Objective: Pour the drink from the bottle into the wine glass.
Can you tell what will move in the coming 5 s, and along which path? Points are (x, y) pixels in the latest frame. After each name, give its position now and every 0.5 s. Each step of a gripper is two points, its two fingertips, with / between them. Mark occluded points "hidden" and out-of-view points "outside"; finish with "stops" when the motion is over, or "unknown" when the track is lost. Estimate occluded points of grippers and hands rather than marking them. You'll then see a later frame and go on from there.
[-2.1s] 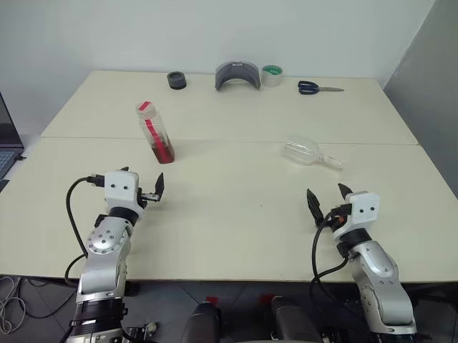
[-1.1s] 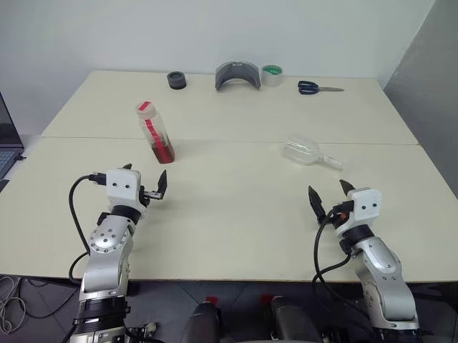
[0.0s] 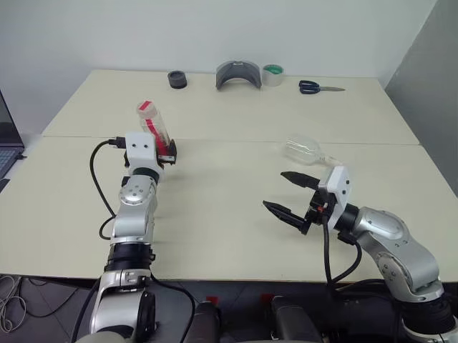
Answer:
clear drink bottle with red tape: (156, 134) (156, 134) (156, 134) (156, 134) (167, 136) (185, 138) (248, 159) (268, 179) (269, 180) (266, 178) (264, 175)
bottle cap with red tape: (146, 109) (146, 109) (146, 109) (146, 109) (158, 110) (179, 113) (249, 134) (273, 156) (274, 157) (271, 154) (269, 150)
left gripper: (140, 136)/(173, 139) (138, 118)/(172, 119) (141, 120)/(170, 121) (143, 120)/(169, 121) (153, 120)/(178, 121) (170, 120)/(194, 123) (243, 142)/(264, 152) (274, 160)/(283, 179) (275, 160)/(284, 180) (272, 159)/(281, 178) (270, 156)/(279, 174)
right gripper: (263, 202)/(281, 174) (259, 193)/(276, 164) (257, 191)/(275, 163) (256, 190)/(273, 161) (257, 189)/(275, 160) (259, 187)/(278, 158) (265, 172)/(290, 144) (254, 157)/(283, 136) (254, 159)/(272, 142) (258, 160)/(275, 139) (262, 157)/(287, 131)

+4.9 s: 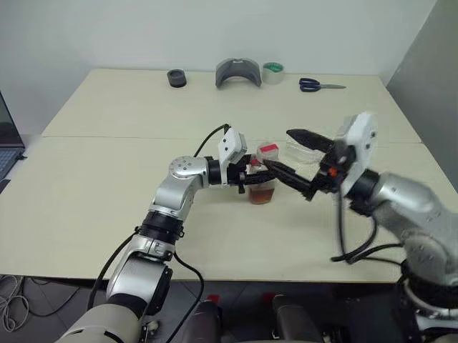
left gripper: (269, 156)/(278, 174) (273, 154)/(282, 173) (272, 153)/(282, 172) (276, 159)/(286, 179) (275, 158)/(286, 177) (274, 156)/(285, 175) (274, 156)/(285, 174) (274, 153)/(284, 172) stops
right gripper: (263, 161)/(286, 131) (258, 143)/(291, 130) (255, 144)/(273, 134) (260, 161)/(271, 141) (258, 157)/(270, 139) (256, 152)/(270, 137) (254, 152)/(266, 136) (255, 155)/(271, 133) (256, 154)/(275, 129) (263, 154)/(285, 130) (258, 155)/(279, 128)

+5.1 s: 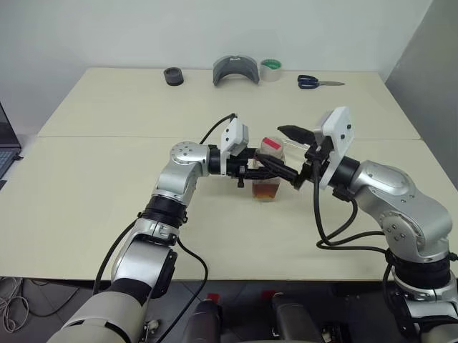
clear drink bottle with red tape: (267, 171) (267, 171) (267, 171) (267, 171) (267, 171) (267, 172) (267, 174) (265, 173) (254, 165) (232, 150) (184, 137)
bottle cap with red tape: (272, 146) (272, 146) (271, 146) (271, 146) (271, 147) (271, 148) (272, 148) (285, 146) (327, 179) (351, 191) hidden
left gripper: (273, 152)/(283, 171) (273, 152)/(283, 171) (273, 152)/(283, 171) (273, 152)/(283, 171) (273, 152)/(283, 172) (273, 153)/(283, 173) (273, 155)/(284, 175) (271, 154)/(282, 174) (255, 147)/(270, 163) (228, 132)/(248, 144) (173, 119)/(197, 126)
right gripper: (256, 155)/(277, 128) (259, 149)/(282, 125) (262, 150)/(285, 126) (264, 152)/(287, 127) (265, 155)/(287, 131) (261, 154)/(280, 132) (260, 153)/(274, 136) (273, 150)/(286, 134) (308, 180)/(327, 170) (319, 188)/(346, 177) (264, 179)/(290, 158)

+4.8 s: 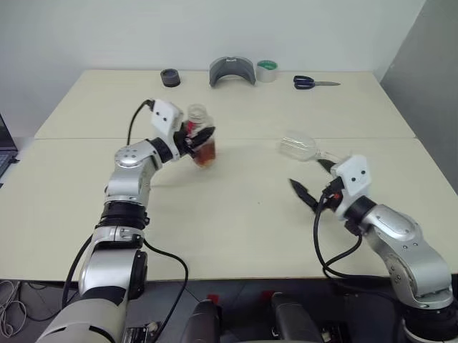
clear drink bottle with red tape: (201, 137) (157, 137) (153, 139) (151, 140) stops
clear wine glass: (309, 149) (309, 149) (309, 149) (309, 149) (309, 149) (309, 149) (309, 149) (308, 148) (304, 146) (278, 126) (274, 136)
left gripper: (192, 119)/(215, 128) (143, 119)/(169, 124) (141, 131)/(171, 136) (137, 148)/(169, 153) (161, 168)/(186, 181) (216, 173)/(230, 198) (237, 170)/(248, 199) (244, 170)/(255, 199) (242, 169)/(254, 196) (220, 169)/(235, 191) (214, 170)/(229, 191)
right gripper: (289, 179)/(317, 159) (228, 179)/(248, 155) (221, 178)/(242, 154) (223, 183)/(243, 158) (265, 178)/(289, 154) (294, 167)/(322, 150) (307, 160)/(327, 143) (314, 158)/(322, 142) (312, 155)/(317, 145) (279, 142)/(285, 139) (269, 153)/(277, 151)

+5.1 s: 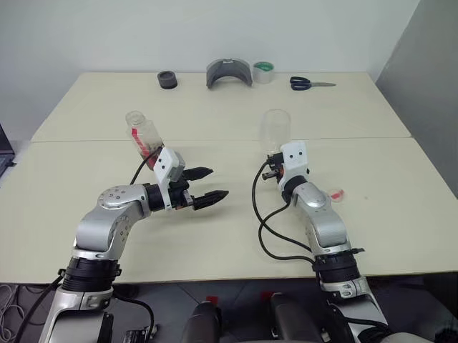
clear drink bottle with red tape: (148, 141) (145, 142) (143, 142) (143, 142) (145, 142) (148, 141) (151, 140) (152, 140) (152, 140) (152, 140) (186, 136)
clear wine glass: (275, 140) (246, 143) (245, 141) (248, 141) (250, 141) (252, 142) (255, 142) (255, 142) stops
left gripper: (213, 171)/(229, 191) (196, 162)/(215, 184) (183, 149)/(205, 174) (185, 139)/(208, 164) (180, 153)/(204, 174) (173, 174)/(199, 189) (145, 174)/(176, 183) (135, 160)/(166, 168) (139, 152)/(169, 159) (143, 144)/(168, 151) (172, 138)/(195, 144)
right gripper: (269, 156)/(277, 154) (243, 159)/(252, 156) (241, 155)/(253, 152) (231, 162)/(258, 149) (239, 177)/(262, 161) (247, 196)/(267, 175) (236, 202)/(254, 176) (228, 207)/(244, 177) (225, 209)/(240, 177) (225, 208)/(240, 175) (253, 182)/(273, 154)

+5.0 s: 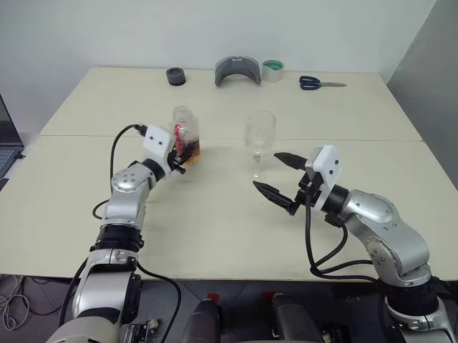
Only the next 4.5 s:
clear drink bottle with red tape: (186, 136) (214, 109) (224, 104) (227, 96) (230, 91) (228, 88) (227, 86) (227, 85) (230, 83) (230, 82)
left gripper: (172, 138)/(195, 144) (201, 106)/(223, 117) (225, 92)/(228, 113) (226, 84)/(226, 107) (228, 78)/(228, 103) (227, 73)/(226, 99) (225, 71)/(224, 97) (225, 69)/(223, 95) (228, 67)/(226, 93) (229, 66)/(227, 93)
right gripper: (253, 182)/(273, 154) (272, 156)/(298, 134) (271, 157)/(297, 134) (268, 157)/(293, 134) (263, 158)/(288, 135) (263, 158)/(288, 136) (263, 159)/(288, 137) (261, 160)/(287, 138) (256, 160)/(283, 139) (256, 160)/(283, 139)

